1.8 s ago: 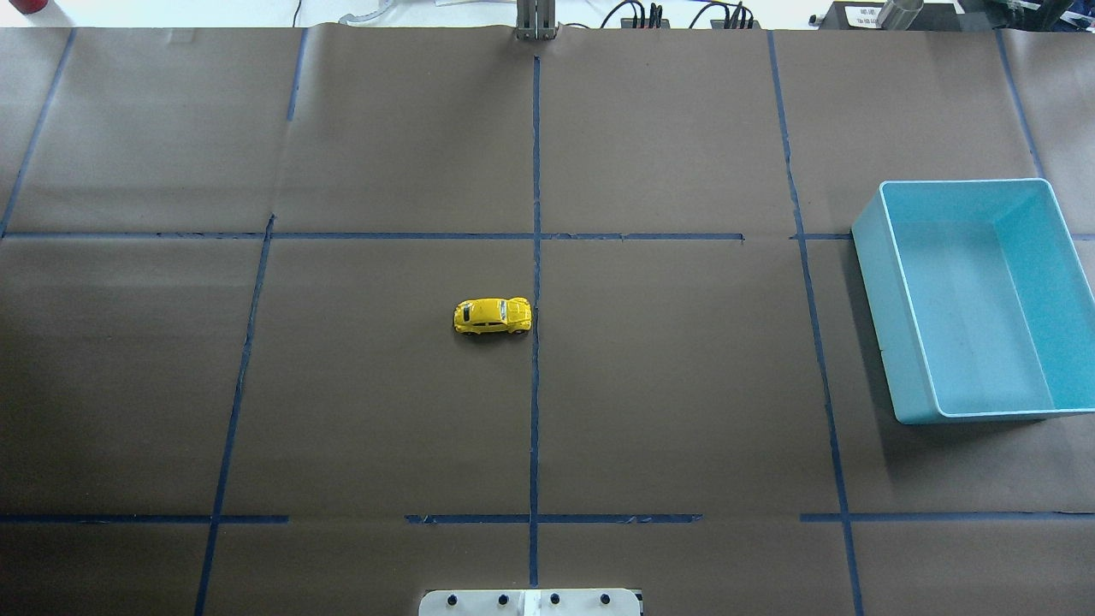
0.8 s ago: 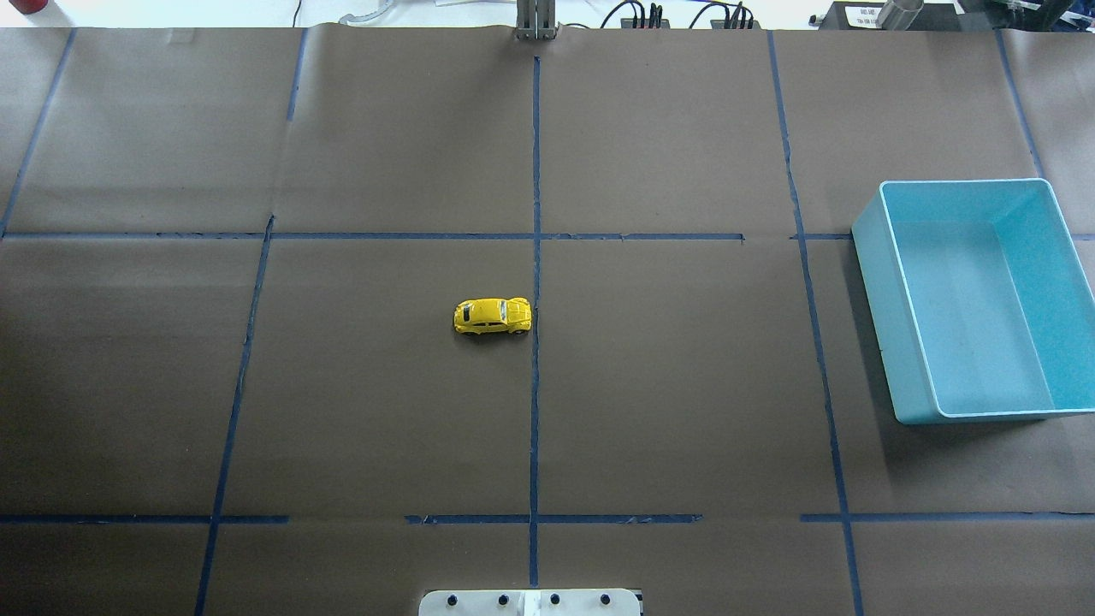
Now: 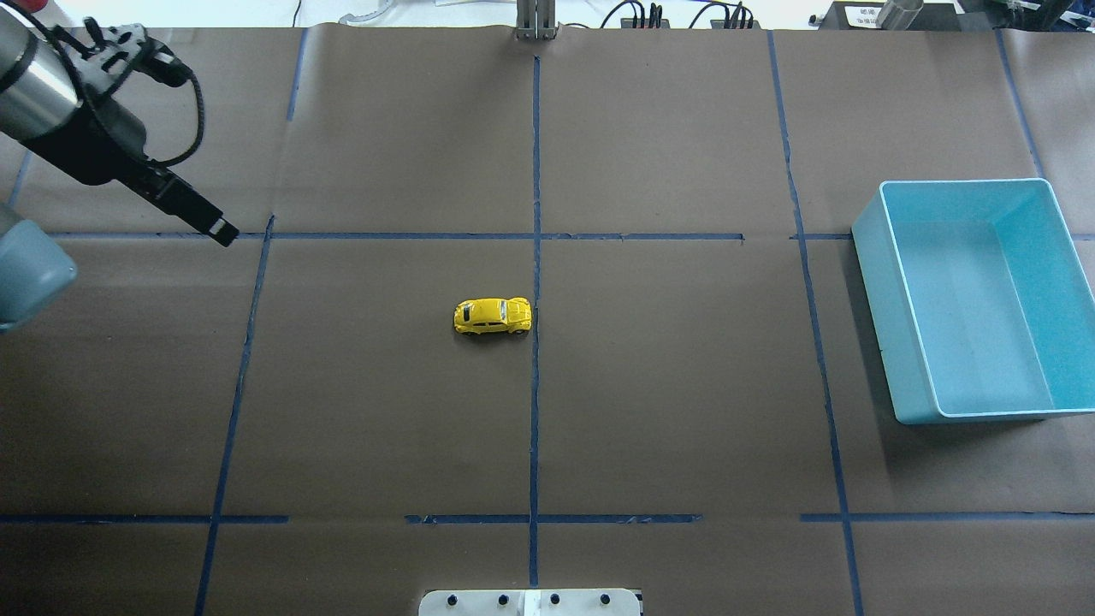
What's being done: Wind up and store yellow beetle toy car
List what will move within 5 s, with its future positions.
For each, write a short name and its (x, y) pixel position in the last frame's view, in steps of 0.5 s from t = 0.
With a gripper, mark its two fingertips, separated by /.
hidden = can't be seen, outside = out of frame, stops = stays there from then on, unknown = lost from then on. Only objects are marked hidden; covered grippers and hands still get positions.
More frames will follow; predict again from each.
yellow beetle toy car: (493, 317) (493, 317) (493, 317) (493, 317) hidden hidden hidden hidden hidden hidden (537, 310)
robot's left gripper: (191, 210)/(236, 242) (398, 287)/(433, 340) (510, 297)/(533, 361) (508, 274)/(505, 343) (503, 272)/(494, 335) (519, 264)/(511, 324) (519, 276)/(513, 335) (518, 287)/(513, 345) (514, 289)/(509, 334) (515, 288)/(511, 320) (553, 289)/(553, 322)

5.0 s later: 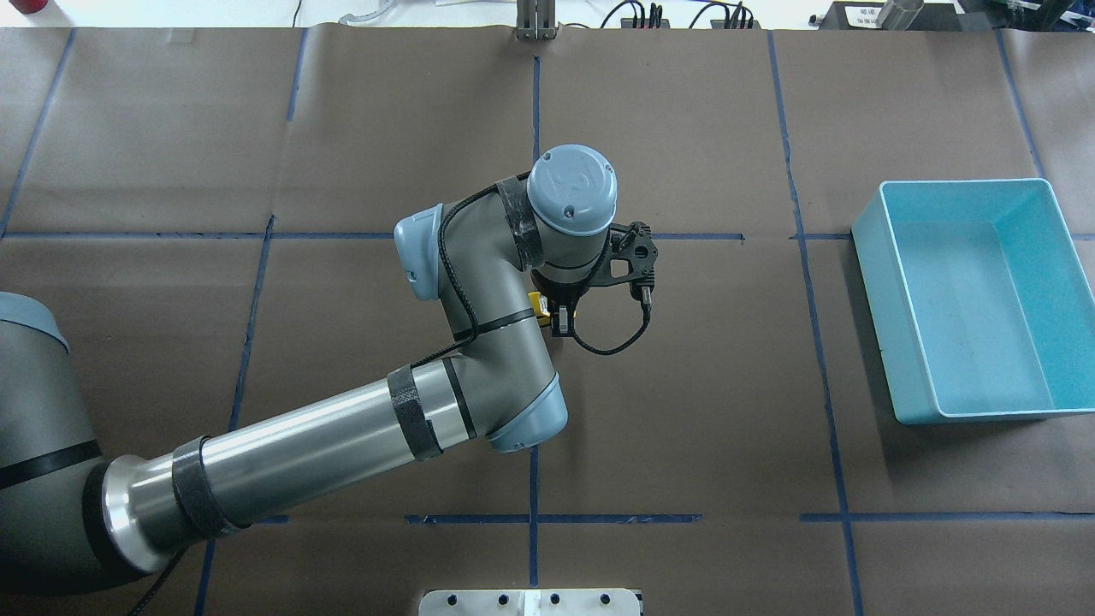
yellow beetle toy car: (537, 310) (554, 314) (558, 309) (554, 306) (549, 306) (545, 307) (543, 311) (543, 317) (536, 317) (521, 313) (505, 308)
robot's left gripper: (553, 289)/(553, 322) (574, 296)/(574, 329) (577, 288)/(576, 322) (573, 286)/(569, 319) (568, 287)/(565, 320) (564, 289)/(561, 322) (562, 293)/(559, 326) (563, 299)/(560, 331) (559, 300)/(556, 332) (545, 295)/(543, 327) (529, 290)/(526, 322)

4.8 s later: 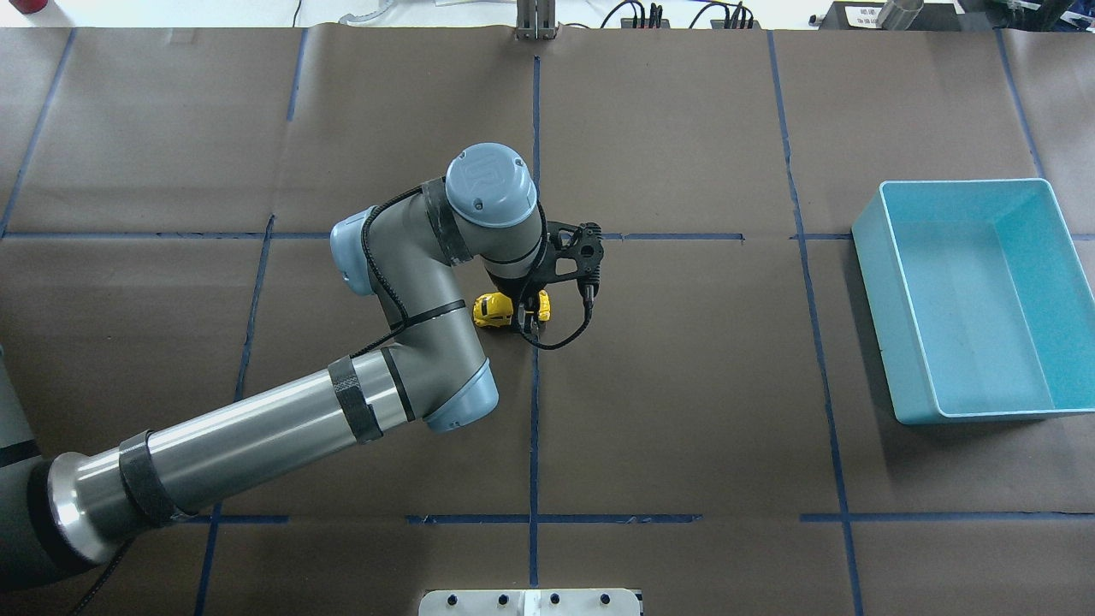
yellow beetle toy car: (512, 310) (493, 305) (477, 305) (463, 305) (448, 304) (443, 303) (457, 303) (590, 303) (758, 303) (813, 302) (832, 301)
robot's left gripper: (534, 292)/(532, 323) (517, 288)/(514, 320) (502, 290)/(498, 321) (486, 291)/(482, 322) (472, 291)/(468, 322) (461, 289)/(455, 320) (458, 276)/(448, 322) (457, 270)/(444, 326) (457, 271)/(445, 326) (434, 257)/(424, 313) (346, 210)/(343, 265)
robot's right gripper: outside outside outside outside outside outside outside outside outside outside (1091, 242)/outside

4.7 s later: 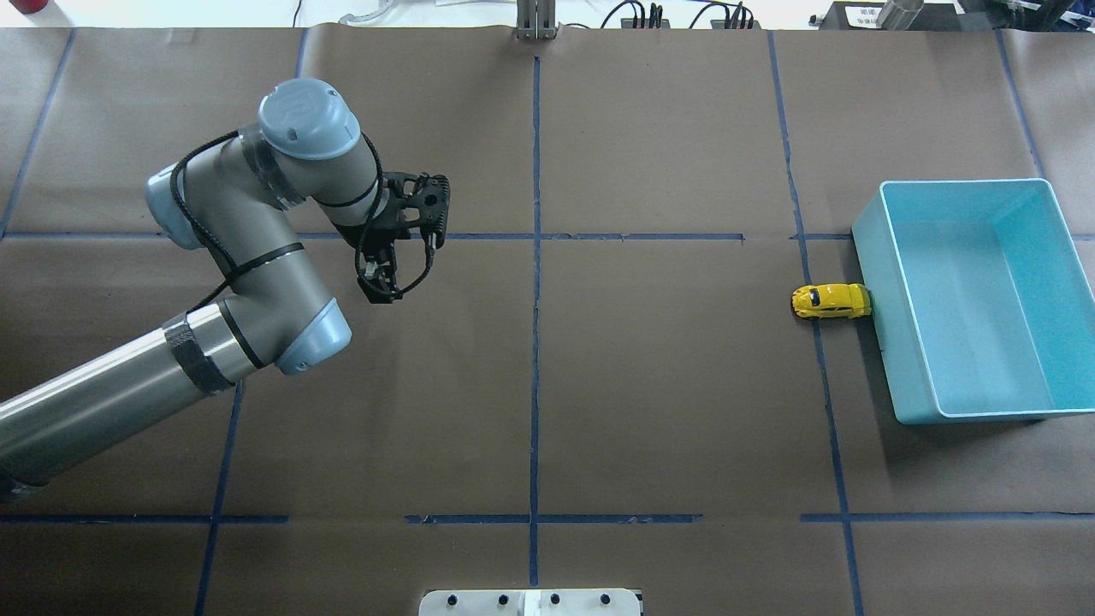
robot's left gripper: (405, 241)/(397, 297) (316, 193)/(316, 248) (210, 177)/(219, 228) (58, 178)/(94, 218) outside outside outside outside outside outside outside
robot's right gripper: outside (1066, 227)/outside (987, 218)/(1039, 185) (955, 239)/(978, 181) (906, 279)/(909, 215) (878, 308)/(870, 245) (866, 334)/(853, 274) (858, 343)/(845, 284) (857, 333)/(845, 274) (850, 324)/(839, 267) (843, 330)/(832, 274)

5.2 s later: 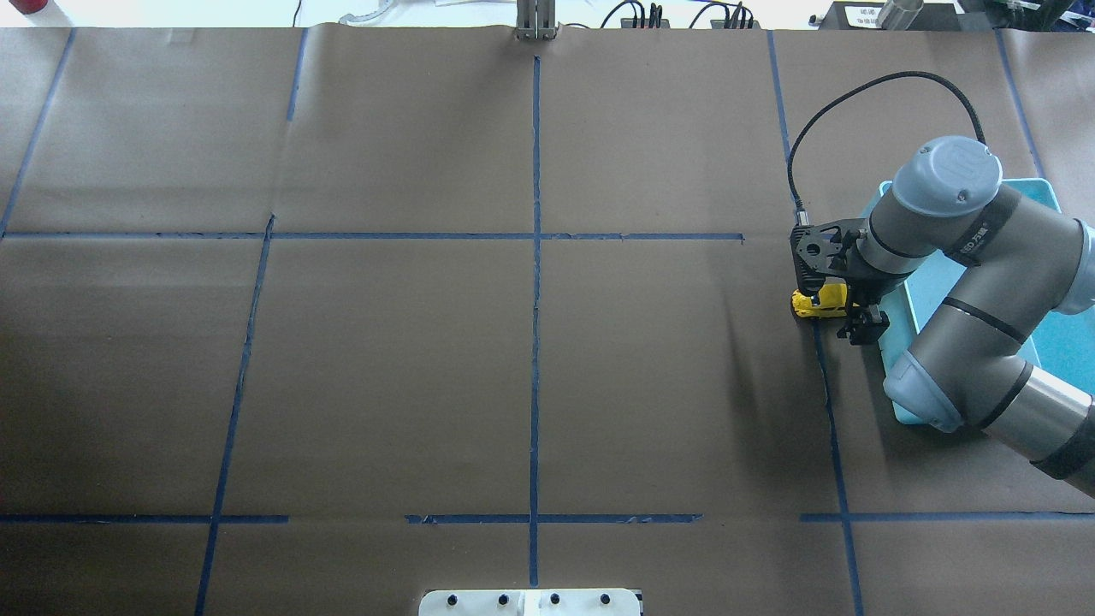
yellow beetle toy car: (832, 301) (832, 301) (814, 279) (820, 243) (933, 245) (1000, 274) (983, 298) (959, 312) (951, 320) (948, 329) (948, 329)
robot's right gripper: (842, 333)/(830, 277) (837, 330)/(828, 285) (818, 310)/(812, 282) (817, 264)/(813, 232) (939, 261)/(931, 227) (1021, 300)/(1011, 267) (985, 316)/(978, 286) (956, 332)/(949, 303) (959, 340)/(947, 295) (994, 318)/(985, 257) (1087, 259)/outside

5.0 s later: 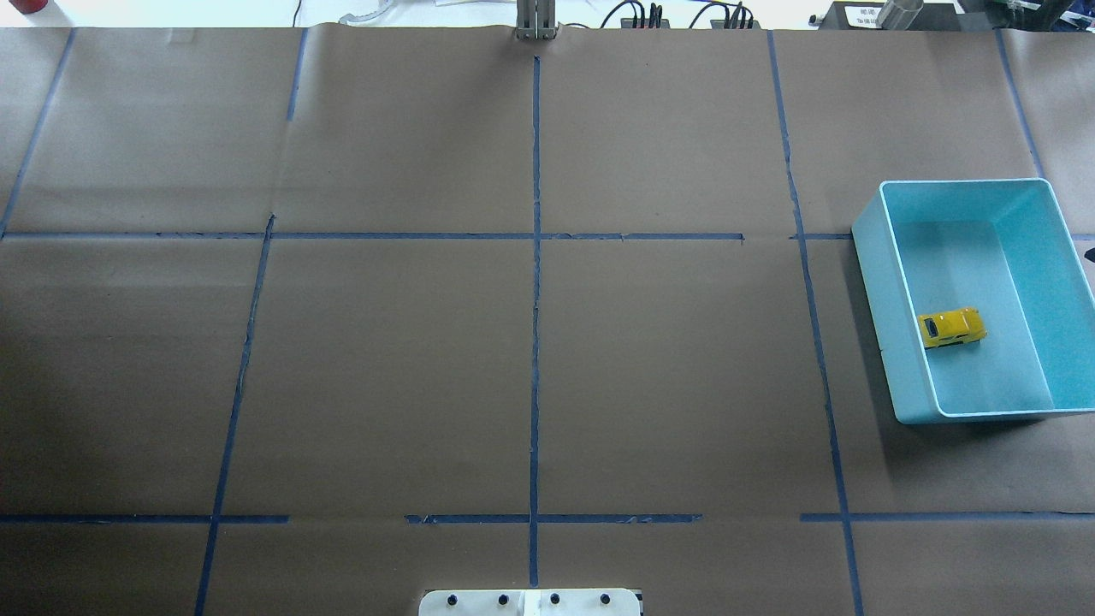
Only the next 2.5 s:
robot's right gripper: (1087, 259)/outside outside outside outside stops

